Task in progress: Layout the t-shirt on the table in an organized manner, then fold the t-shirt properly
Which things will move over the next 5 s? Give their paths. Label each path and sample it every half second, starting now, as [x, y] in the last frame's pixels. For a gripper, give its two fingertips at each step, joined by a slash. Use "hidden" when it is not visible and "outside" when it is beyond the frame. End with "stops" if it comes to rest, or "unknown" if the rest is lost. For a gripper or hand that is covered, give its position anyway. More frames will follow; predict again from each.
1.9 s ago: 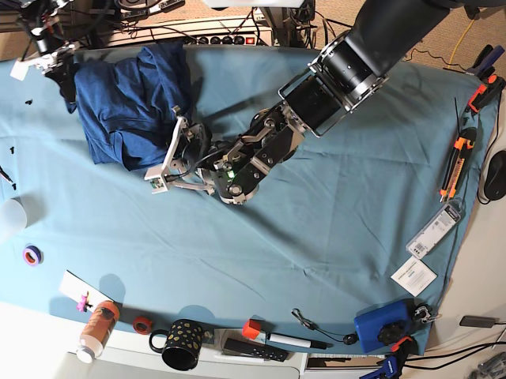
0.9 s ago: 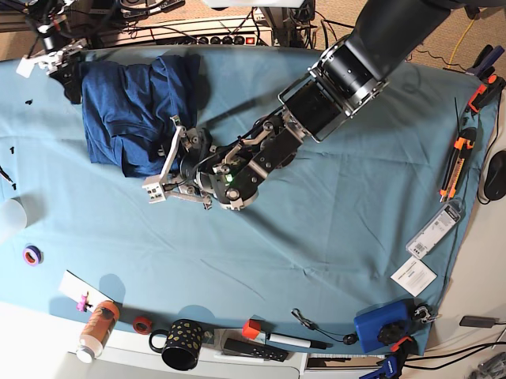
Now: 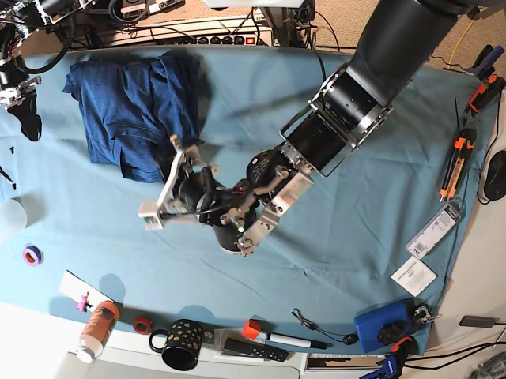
robot's left gripper: [162, 174]/[155, 156] [156, 90]/[156, 90] [159, 91]/[158, 91] [158, 92]/[158, 91] [181, 102]/[180, 102] [185, 105]/[185, 104] [185, 105]/[185, 104] [197, 79]/[196, 79] [168, 92]/[168, 91] [160, 131]/[160, 131] [165, 123]/[164, 122]
robot's right gripper: [43, 135]/[42, 133] [52, 145]/[51, 144] [128, 126]/[128, 126] [120, 86]/[120, 86] [91, 94]/[91, 94] [120, 97]/[120, 97] [94, 71]/[94, 71] [88, 75]/[87, 75] [86, 107]/[85, 107] [81, 141]/[81, 141] [125, 150]/[125, 150]

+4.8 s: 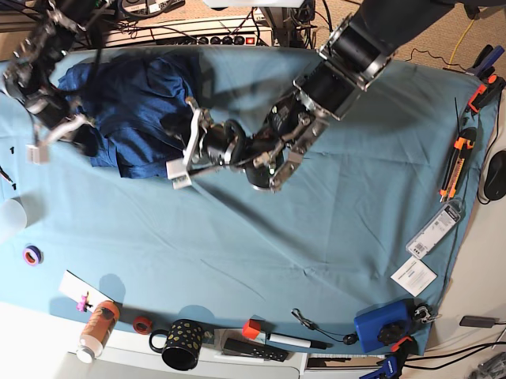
robot's left gripper: [163, 127]/[163, 127] [181, 134]/[181, 133] [183, 140]/[182, 139] [175, 169]/[165, 151] [261, 214]/[247, 200] [266, 216]/[253, 203] [263, 216]/[249, 203] stops
robot's right gripper: [102, 147]/[102, 147] [118, 154]/[118, 154] [83, 157]/[83, 157] [38, 171]/[33, 166] [54, 137]/[51, 131] [61, 129]/[61, 122] [82, 127]/[79, 120] [91, 129]/[88, 123] [100, 135]/[96, 130] [105, 132]/[101, 128] [97, 123]/[95, 122]

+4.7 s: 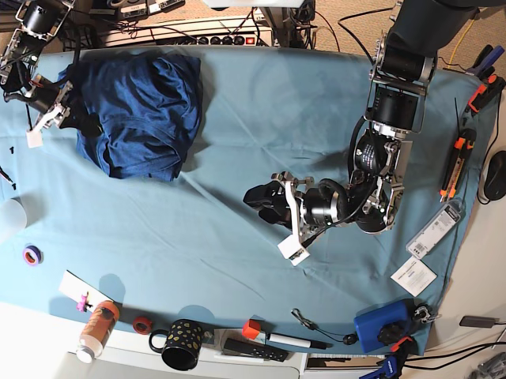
dark blue t-shirt: [135, 113] [128, 111] [111, 108] [84, 102] [67, 103] [60, 105] stops
robot's left gripper: [261, 219]/[248, 206] [262, 219]/[248, 206] [262, 219]/[248, 206] [262, 219]/[248, 206] [262, 219]/[248, 206] [262, 219]/[248, 206] [262, 219]/[248, 206] [267, 222]/[253, 208] [315, 254]/[301, 240] [323, 245]/[320, 242] [331, 243]/[330, 242]
robot's right gripper: [104, 126]/[100, 123] [84, 125]/[82, 124] [67, 122]/[65, 121] [48, 102]/[45, 101] [23, 126]/[20, 125] [18, 121]/[15, 120] [22, 131]/[6, 128] [5, 191]/[2, 190] [22, 177]/[22, 177] [36, 116]/[36, 116] [44, 109]/[44, 109]

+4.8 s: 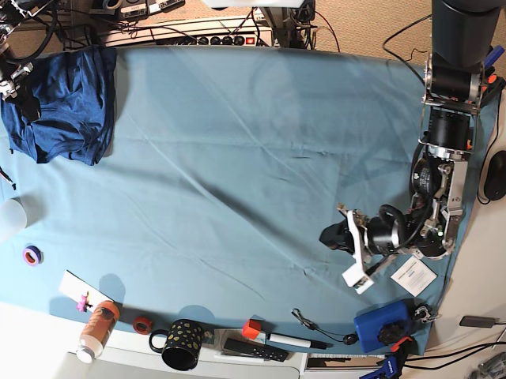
robot's left gripper: [324, 245]/[324, 244] [329, 226]/[329, 225] [328, 221]/[328, 221] [325, 218]/[324, 218] [324, 208]/[323, 208] [323, 209]/[322, 208] [301, 231]/[300, 230] [329, 209]/[328, 208] [346, 103]/[345, 103] [334, 3]/[334, 3] outside
robot's right gripper: [42, 114]/[42, 114] [44, 103]/[43, 103] [9, 101]/[9, 101] outside [29, 108]/[29, 108] outside outside outside [35, 73]/[35, 73] [47, 24]/[47, 24] [75, 1]/[75, 1]

